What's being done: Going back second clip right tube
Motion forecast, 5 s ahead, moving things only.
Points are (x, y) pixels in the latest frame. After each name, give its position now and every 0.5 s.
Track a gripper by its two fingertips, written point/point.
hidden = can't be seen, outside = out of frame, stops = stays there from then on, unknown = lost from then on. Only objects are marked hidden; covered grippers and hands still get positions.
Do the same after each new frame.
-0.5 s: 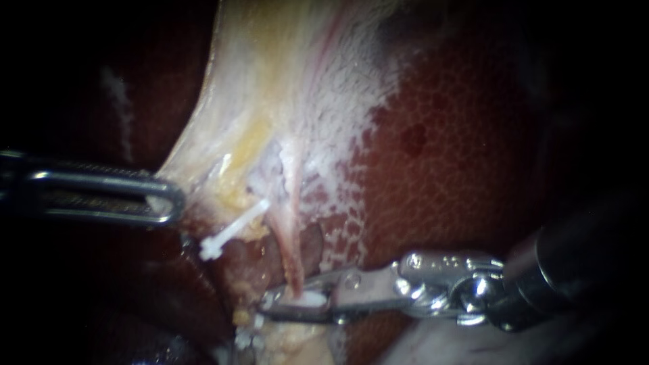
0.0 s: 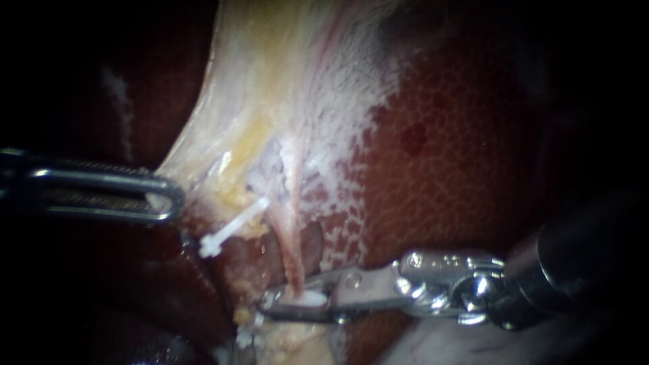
gallbladder with tubes: (271, 114) (270, 112) (269, 111) (269, 111) (268, 111) (268, 110) (269, 110) (274, 108) (284, 106) (292, 107) (295, 107)
white surgical clip: (298, 300) (298, 293) (297, 286) (298, 284) (298, 283) (299, 283) (300, 281) (304, 279) (309, 278) (314, 278) (315, 279)
white surgical clip: (232, 228) (231, 227) (230, 225) (230, 225) (230, 225) (230, 225) (231, 222) (243, 220) (265, 219) (282, 221) (290, 223)
left gripper: (180, 193)/(180, 207) (179, 191)/(178, 206) (178, 190)/(177, 205) (177, 190)/(176, 205) (177, 191)/(176, 206) (178, 192)/(177, 207) (179, 189)/(178, 204) (193, 190)/(192, 205) (218, 192)/(216, 205) (239, 196)/(237, 208) (247, 200)/(245, 212)
right gripper: (266, 296)/(261, 310) (270, 279)/(265, 317) (275, 261)/(270, 323) (285, 254)/(282, 323) (329, 227)/(327, 297) (372, 197)/(369, 273) (385, 186)/(383, 264) (388, 183)/(387, 263) (390, 184)/(389, 263) stops

